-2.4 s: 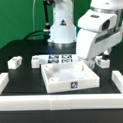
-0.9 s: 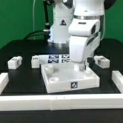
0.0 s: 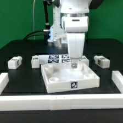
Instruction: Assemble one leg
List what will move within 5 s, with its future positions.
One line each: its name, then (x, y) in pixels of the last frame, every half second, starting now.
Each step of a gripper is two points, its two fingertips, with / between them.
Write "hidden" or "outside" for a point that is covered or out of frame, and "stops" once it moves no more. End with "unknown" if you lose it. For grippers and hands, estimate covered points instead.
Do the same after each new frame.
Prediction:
white square tabletop: (69, 76) (69, 76) (69, 76) (69, 76) (69, 77) (69, 78) (79, 81) (89, 85) (91, 85) stops
gripper: (74, 67)/(73, 60) (70, 70)/(67, 62) (64, 69)/(61, 61) (65, 72)/(62, 64) (63, 69)/(63, 67) (63, 69)/(63, 68) (73, 73)/(73, 72) (88, 75)/(88, 74) (89, 76)/(88, 74) (90, 79)/(87, 71) (90, 79)/(87, 71)

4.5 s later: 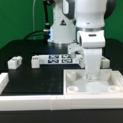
gripper: (90, 79)/(87, 71) (90, 79)/(87, 71) (91, 65)/(90, 59) (90, 64)/(92, 58) (87, 61)/(100, 57) (96, 60)/(110, 57) (95, 59)/(110, 55) (96, 59)/(111, 55) (96, 63)/(110, 59) (95, 63)/(109, 59) (99, 62)/(105, 60)

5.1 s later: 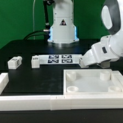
white table leg with tags: (102, 62) (103, 60) (107, 44) (105, 46) (103, 48) (104, 51) (111, 56) (114, 62) (116, 69) (119, 73) (118, 72)
gripper: (99, 62)/(105, 60) (99, 58)/(106, 57) (103, 45)/(109, 43) (103, 49)/(110, 48) (98, 48)/(106, 47) (99, 51)/(107, 50) (106, 56)/(114, 55) (103, 58)/(112, 57) (112, 68)/(122, 66) (114, 73)/outside (116, 70)/outside

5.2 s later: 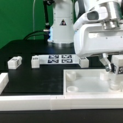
white table leg with tags: (118, 71) (116, 76) (115, 76) (115, 76) (114, 76) (114, 76) (115, 76) (114, 76) (114, 76) (115, 77) (117, 77)
gripper: (113, 70)/(122, 69) (111, 75)/(120, 74) (109, 77)/(121, 76) (104, 78)/outside (104, 76)/outside (107, 69)/outside (110, 68)/outside (101, 73)/(122, 68) (105, 72)/(120, 70) (108, 72)/(119, 71) (114, 71)/outside

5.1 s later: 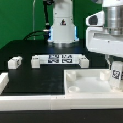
gripper: (115, 71)/outside (116, 71)/outside (109, 71)/outside (109, 75)/outside (112, 75)/outside (113, 74)/outside (115, 72)/outside (114, 72)/outside (106, 73)/outside (109, 75)/outside (114, 75)/outside

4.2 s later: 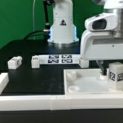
gripper: (107, 75)/outside (111, 75)/outside (114, 75)/outside (113, 74)/outside (115, 73)/(122, 77) (111, 72)/outside (108, 75)/outside (108, 77)/outside (113, 76)/outside (112, 74)/outside (113, 74)/(122, 77)

